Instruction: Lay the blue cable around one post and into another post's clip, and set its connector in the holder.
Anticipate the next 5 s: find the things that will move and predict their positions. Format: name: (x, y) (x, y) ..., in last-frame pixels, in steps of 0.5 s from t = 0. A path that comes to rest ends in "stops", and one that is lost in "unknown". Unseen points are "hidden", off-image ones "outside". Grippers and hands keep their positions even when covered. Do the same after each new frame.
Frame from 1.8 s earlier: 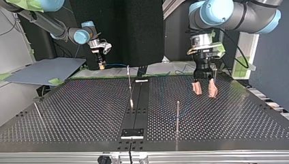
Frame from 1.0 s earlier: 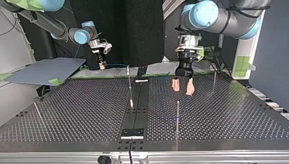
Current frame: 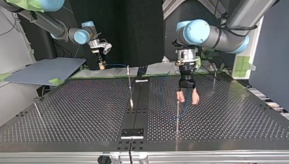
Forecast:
blue cable with connector: (161, 88) (161, 88) (161, 88) (160, 87) (159, 86) (158, 84) (156, 84) (153, 84) (151, 84) stops
robot's left gripper: (187, 96) (189, 109) stops
robot's right gripper: (103, 66) (103, 66) (101, 66) (96, 67) (83, 65) (75, 66) (69, 76) (56, 84) (45, 86) (38, 87) (39, 88)

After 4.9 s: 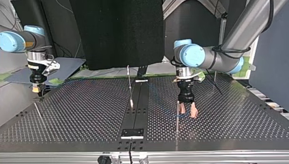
robot's right gripper: (39, 88) (36, 89) (34, 92) (37, 95) (36, 96) (37, 96) (39, 96) (38, 97) stops

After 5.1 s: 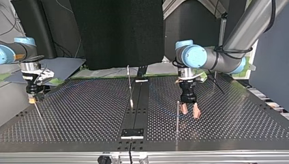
robot's left gripper: (189, 109) (189, 107) (194, 105) (198, 104) (192, 103) (191, 94) (202, 90) (201, 97) (193, 98) (191, 88) (191, 80)

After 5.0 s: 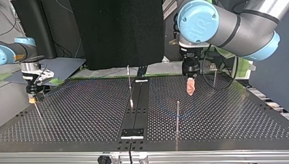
robot's left gripper: (191, 80) (193, 73) (192, 74) (192, 75) (190, 75) (176, 68) (169, 61) (164, 48) (166, 39) (169, 30) (168, 29)

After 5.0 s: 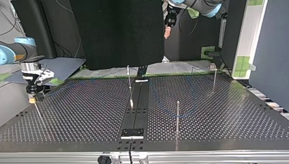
robot's left gripper: (168, 29) (166, 34) (165, 39) (164, 43) (163, 48) stops
robot's right gripper: (37, 98) (37, 98) (37, 98) (38, 98) (38, 97) (38, 97) (38, 98) (39, 98) (40, 98) (41, 98) (42, 98)

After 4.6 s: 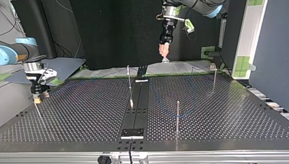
robot's left gripper: (164, 49) (165, 49) (165, 50) (165, 50) (165, 50) (166, 50) (166, 51) (166, 50) (168, 50) (171, 46) (173, 47)
robot's right gripper: (41, 98) (43, 98) (46, 98) (50, 94) (50, 95) (51, 93) (59, 90) (75, 84) (96, 69) (110, 67) (124, 62)

